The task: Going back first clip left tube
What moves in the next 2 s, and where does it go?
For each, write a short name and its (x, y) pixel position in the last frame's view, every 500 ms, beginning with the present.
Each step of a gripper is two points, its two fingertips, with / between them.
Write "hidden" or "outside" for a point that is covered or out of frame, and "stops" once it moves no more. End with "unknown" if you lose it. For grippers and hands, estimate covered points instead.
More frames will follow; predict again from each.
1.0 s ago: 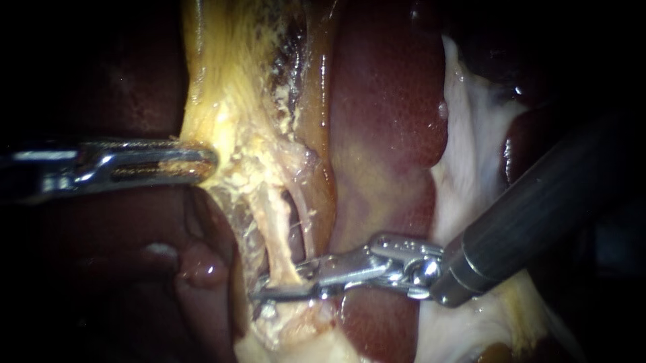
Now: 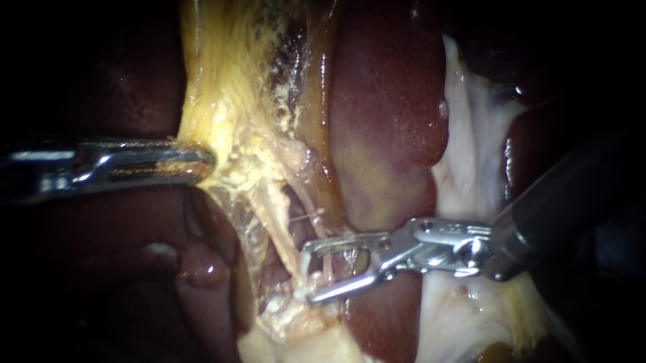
white surgical clip: (303, 274) (282, 280) (286, 280) (293, 282) (297, 282)
yellow gallbladder with tubes: (259, 119) (258, 119) (264, 120) (289, 122) (298, 123)
left gripper: (215, 157)/(212, 172) (215, 157)/(212, 172) (226, 156)/(222, 171) (271, 157)/(267, 171) (286, 157)/(283, 171)
right gripper: (304, 246)/(308, 298) (362, 192)/(371, 257) (378, 178)/(387, 249) stops

